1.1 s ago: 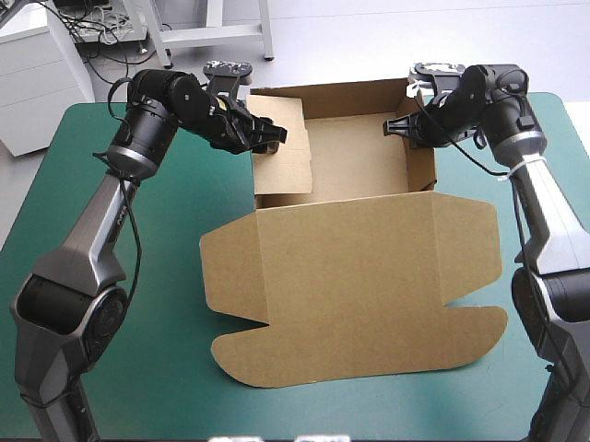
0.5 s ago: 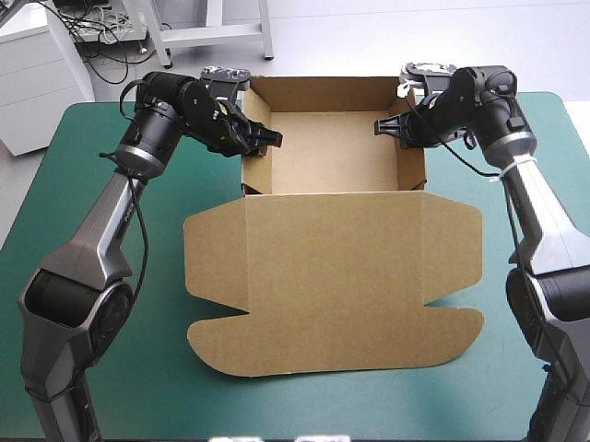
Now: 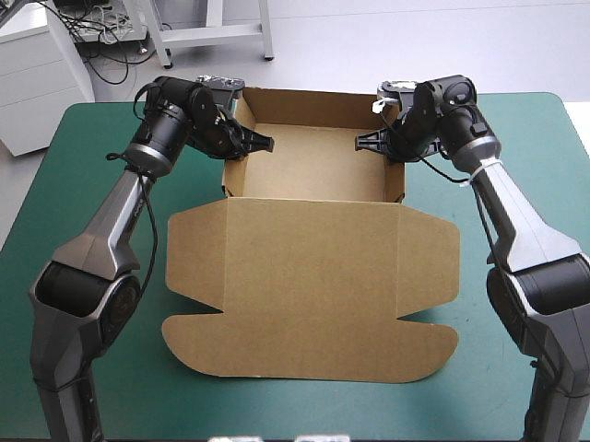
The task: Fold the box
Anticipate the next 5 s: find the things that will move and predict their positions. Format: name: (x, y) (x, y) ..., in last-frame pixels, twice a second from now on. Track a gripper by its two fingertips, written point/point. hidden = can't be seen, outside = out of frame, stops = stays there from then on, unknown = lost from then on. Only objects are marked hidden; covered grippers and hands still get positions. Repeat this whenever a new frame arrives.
brown cardboard box: (313, 245) (314, 259) (315, 272) (316, 274) (316, 274) (316, 274) (316, 274) (316, 274) (316, 274) (316, 274) (333, 278)
left gripper: (234, 158)/(242, 158) (239, 172)/(246, 173) (244, 185)/(250, 186) (247, 189)/(253, 190) (240, 187)/(259, 189) (220, 168)/(254, 168) (188, 124)/(223, 117) (141, 153)/(178, 154) (75, 251)/(119, 264) (60, 304)/(105, 319) (61, 314)/(106, 330)
right gripper: (389, 162)/(395, 162) (388, 176)/(393, 176) (386, 189)/(392, 189) (387, 192)/(393, 192) (381, 190)/(398, 189) (374, 181)/(407, 178) (378, 162)/(414, 159) (378, 159)/(416, 155) (371, 172)/(409, 167) (370, 187)/(405, 185) (384, 192)/(400, 190)

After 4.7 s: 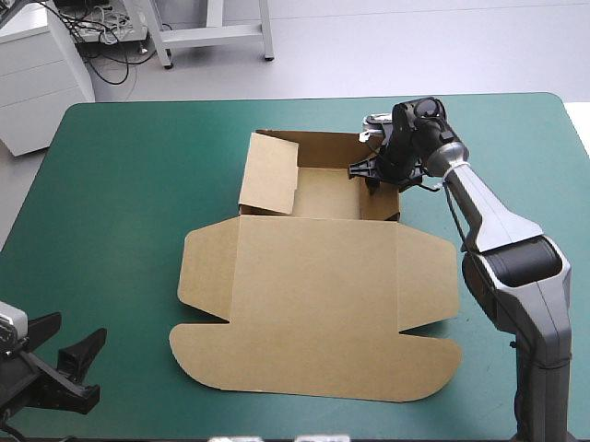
brown cardboard box: (317, 274) (346, 280) (407, 265) (460, 255) (480, 260) stops
left gripper: (61, 313)/(106, 330) (62, 314)/(106, 330) (59, 313)/(104, 329) (55, 312)/(101, 327) (49, 310)/(95, 325) (47, 309)/(94, 323) (47, 309)/(94, 323) (46, 309)/(93, 323) (53, 317)/(99, 331) (65, 330)/(108, 344) (77, 343)/(117, 356)
right gripper: (372, 193)/(402, 192) (396, 190)/(403, 189) (463, 180)/(470, 180) (523, 176)/(529, 176) (546, 190)/(554, 190) (537, 192)/(556, 192) (529, 185)/(568, 186) (531, 155)/(574, 157) (522, 183)/(565, 185) (506, 256)/(548, 253) (491, 328)/(530, 321)

